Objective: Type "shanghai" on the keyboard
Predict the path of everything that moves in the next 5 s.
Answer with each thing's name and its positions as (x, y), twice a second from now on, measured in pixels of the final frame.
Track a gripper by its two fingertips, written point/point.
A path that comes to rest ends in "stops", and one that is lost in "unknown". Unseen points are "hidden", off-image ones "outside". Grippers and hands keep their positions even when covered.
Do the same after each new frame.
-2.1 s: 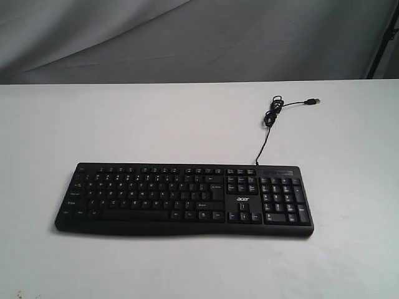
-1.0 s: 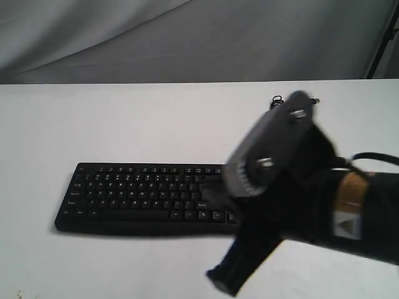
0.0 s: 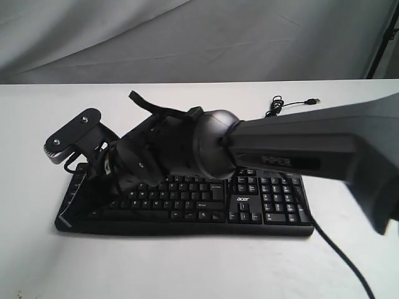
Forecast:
robot's right gripper: (93, 187)/(93, 187) (84, 189)/(84, 189) (92, 192)/(92, 192) (91, 190)/(91, 190) (91, 192)/(91, 192) (97, 191)/(97, 191) (111, 178)/(111, 178) (138, 185)/(138, 185) (138, 189)/(138, 189) (137, 187)/(137, 187) (138, 191)/(138, 191)

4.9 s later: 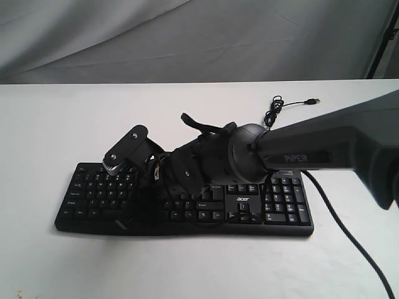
robot's right gripper: (139, 192)/(139, 192) (91, 178)/(91, 178) (81, 186)/(81, 186) (83, 194)/(83, 194) (84, 194)/(84, 194) (85, 191)/(85, 191) (134, 189)/(134, 189) (141, 198)/(141, 198) (138, 192)/(138, 192) (127, 186)/(127, 186) (126, 186)/(126, 186)

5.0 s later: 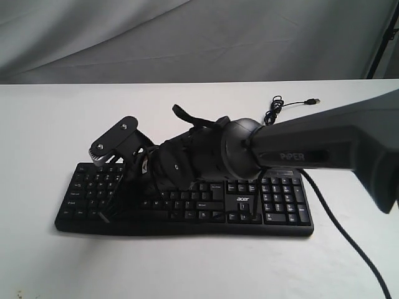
robot's right gripper: (126, 186)/(126, 186) (128, 192)/(128, 192) (128, 193)/(128, 193) (129, 193)/(129, 193) (133, 187)/(133, 187) (136, 188)/(136, 188) (136, 188)/(136, 188) (133, 185)/(133, 185) (79, 187)/(79, 187) (79, 192)/(79, 192) (85, 191)/(85, 191)

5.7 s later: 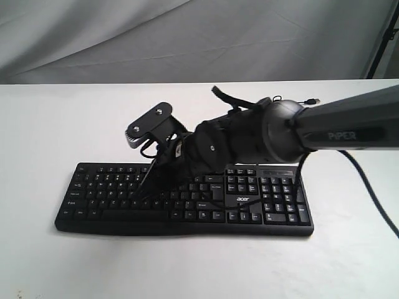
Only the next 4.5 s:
robot's right gripper: (152, 175)/(152, 175) (159, 180)/(159, 180) (159, 184)/(159, 184) (154, 161)/(154, 161) (230, 201)/(230, 201) (298, 220)/(298, 220) outside outside outside outside

